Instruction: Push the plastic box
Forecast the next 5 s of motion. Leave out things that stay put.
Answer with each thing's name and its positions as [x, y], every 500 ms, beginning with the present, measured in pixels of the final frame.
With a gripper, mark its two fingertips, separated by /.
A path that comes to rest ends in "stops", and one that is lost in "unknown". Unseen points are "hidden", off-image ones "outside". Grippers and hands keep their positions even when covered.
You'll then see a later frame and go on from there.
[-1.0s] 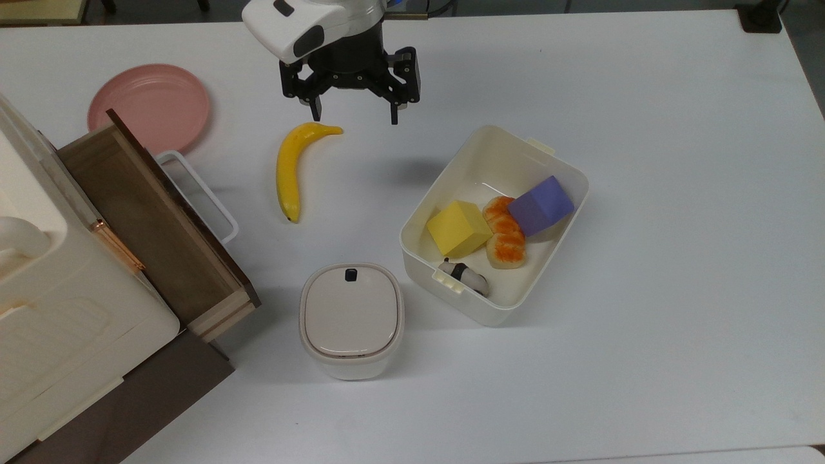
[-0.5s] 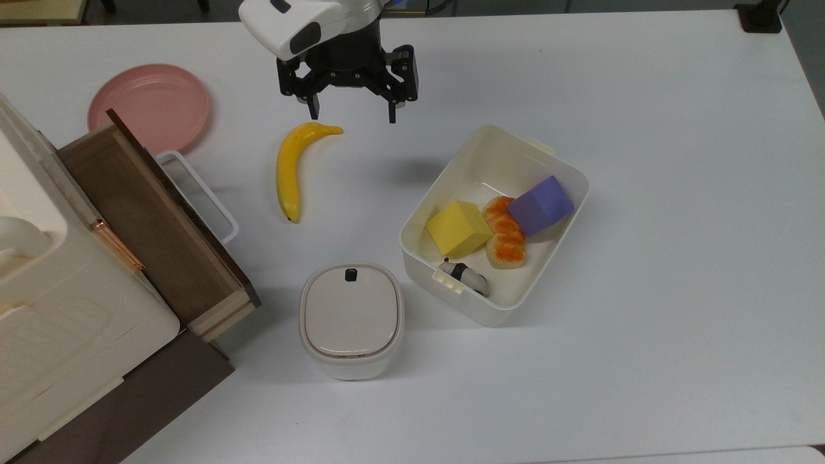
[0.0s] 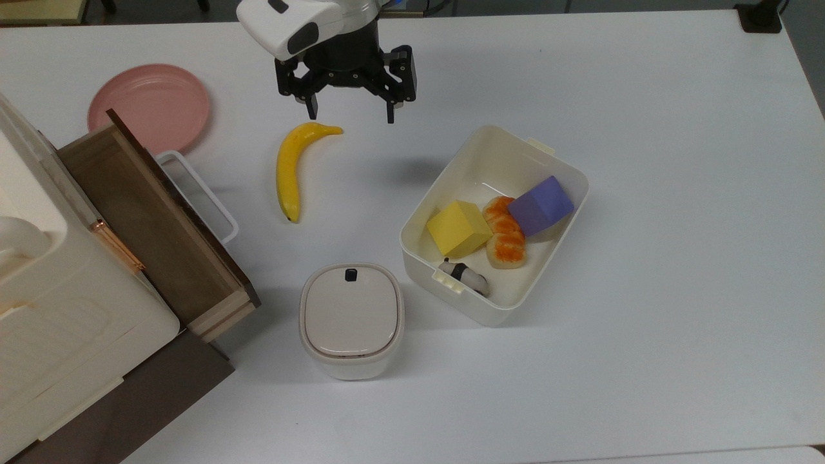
cream plastic box: [494, 226] [494, 226] [494, 226] [494, 226] [494, 226] [494, 226] [512, 233] [533, 242] stops
yellow cube: [459, 228] [459, 228] [459, 228] [459, 228] [459, 228] [459, 228] [475, 236] [494, 243] stops
purple cube: [541, 206] [541, 206] [541, 206] [541, 206] [541, 206] [542, 206] [558, 214] [578, 224] stops
toy bread roll: [504, 232] [504, 232] [504, 232] [504, 232] [504, 232] [504, 232] [521, 240] [540, 248] stops
grey and black toy sushi: [464, 278] [464, 278] [464, 278] [464, 278] [464, 278] [464, 279] [480, 286] [498, 294] stops
gripper: [317, 115]/[388, 118] [318, 115]/[388, 119] [320, 122]/[389, 109] [331, 140]/[382, 101] [368, 165]/[405, 120] [394, 197]/[426, 153] [433, 213]/[464, 173] [458, 218]/[488, 180] [414, 197]/[460, 167] [326, 124]/[396, 119] unknown

